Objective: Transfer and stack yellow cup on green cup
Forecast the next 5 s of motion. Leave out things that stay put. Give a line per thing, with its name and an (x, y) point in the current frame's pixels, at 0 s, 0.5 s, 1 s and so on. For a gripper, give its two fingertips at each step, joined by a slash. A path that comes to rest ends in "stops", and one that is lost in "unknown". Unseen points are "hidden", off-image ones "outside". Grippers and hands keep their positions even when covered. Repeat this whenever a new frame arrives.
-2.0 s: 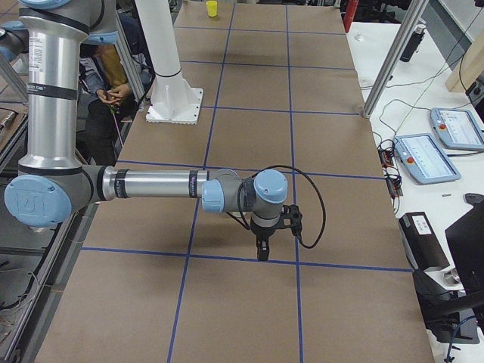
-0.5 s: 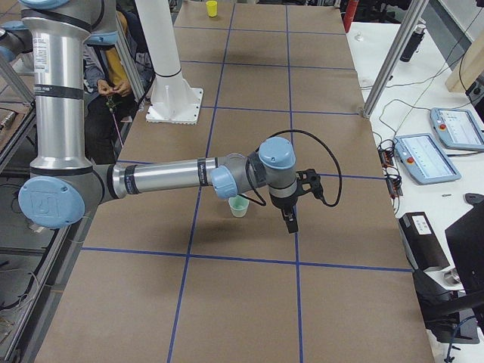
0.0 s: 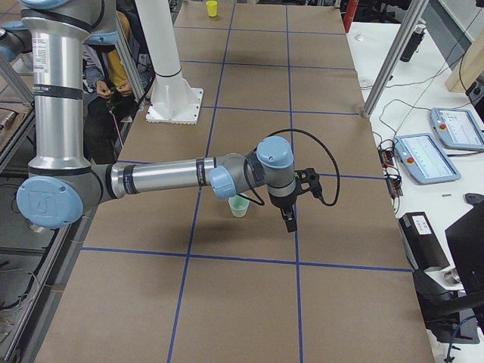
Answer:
robot's left gripper: outside outside outside outside outside outside outside outside (221, 4)/(229, 2) (217, 8)/(225, 5) (213, 9)/(219, 4)

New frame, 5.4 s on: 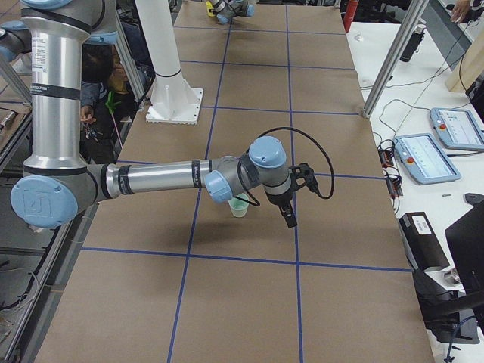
robot's left gripper: (211, 9)/(216, 5) (209, 9)/(215, 5) (208, 8)/(213, 4) (207, 8)/(212, 5) (208, 7)/(213, 4) (210, 2)/outside outside outside outside outside outside

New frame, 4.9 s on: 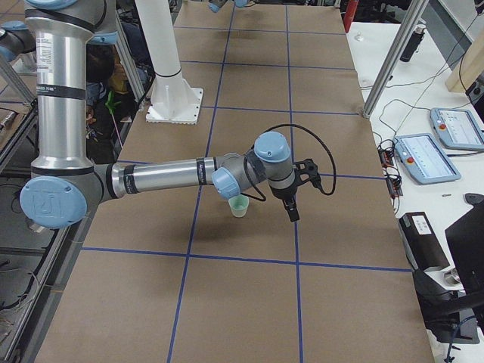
yellow cup: hidden hidden hidden hidden (312, 14) (299, 25) (279, 41) (259, 58) hidden hidden hidden
robot's left gripper: outside outside outside outside (324, 7)/(321, 10) (304, 37)/(294, 40) (278, 57)/(265, 58) (266, 66)/(253, 65) (266, 68)/(253, 67) (267, 69)/(253, 69) (268, 70)/(255, 72)
robot's right gripper: (287, 196)/(295, 218) (290, 194)/(297, 217) (290, 195)/(297, 217) (290, 195)/(297, 218) (291, 194)/(297, 217) (293, 189)/(298, 212) (300, 163)/(304, 186) (300, 125)/(302, 147) (286, 90)/(285, 111) (274, 74)/(273, 94) (266, 66)/(265, 85)

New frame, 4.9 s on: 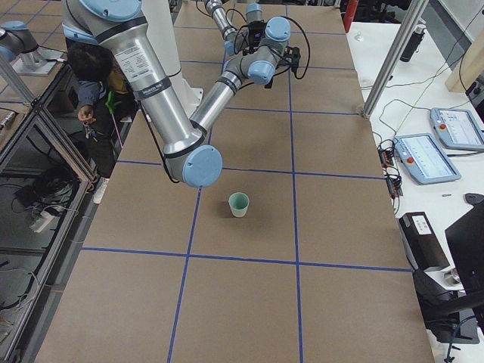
yellow cup: hidden hidden (262, 69) (261, 68) (261, 68) (261, 67) (261, 66) (262, 66) (267, 70) (272, 74) (277, 92)
robot's right gripper: (268, 68)/(267, 87) (261, 63)/(260, 81) (258, 62)/(257, 80) (258, 64)/(257, 81) (258, 65)/(257, 83) (258, 65)/(257, 82) (258, 68)/(257, 78) (258, 71)/(258, 72) (262, 74)/(262, 75) (267, 78)/(267, 79) (282, 92)/(282, 93)

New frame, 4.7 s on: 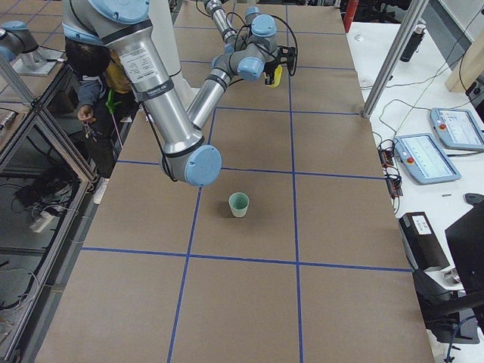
yellow cup: (274, 76) (279, 105) (284, 135) (289, 164) (285, 174) (280, 183) (276, 191) (271, 183) (266, 178) (256, 186) (245, 193)
robot's left gripper: (271, 68)/(253, 68) (275, 68)/(257, 69) (281, 68)/(266, 71) (293, 57)/(281, 64) (298, 43)/(289, 53) (298, 19)/(290, 29) outside/(284, 8) outside outside stops
robot's right gripper: (272, 83)/(272, 84) (291, 104)/(291, 105) (300, 137)/(300, 138) (292, 171)/(292, 172) (281, 195)/(282, 196) (279, 200)/(279, 201) (279, 198)/(279, 199) (280, 190)/(280, 191) (265, 185)/(265, 186) (246, 191)/(246, 192) (243, 201)/(243, 202)

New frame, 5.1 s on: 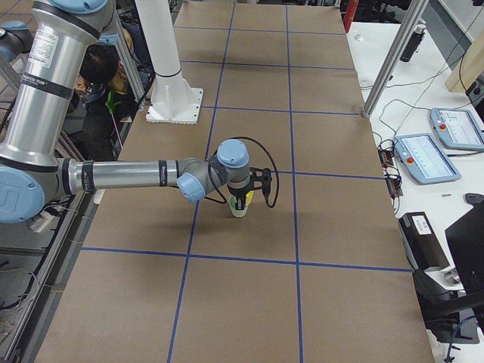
robot's right gripper: (243, 202)/(243, 203) (243, 202)/(243, 203) (243, 199)/(243, 202) (244, 191)/(244, 208) (247, 196)/(246, 218) (258, 212)/(262, 236) (254, 219)/(257, 243) (253, 220)/(255, 245) stops

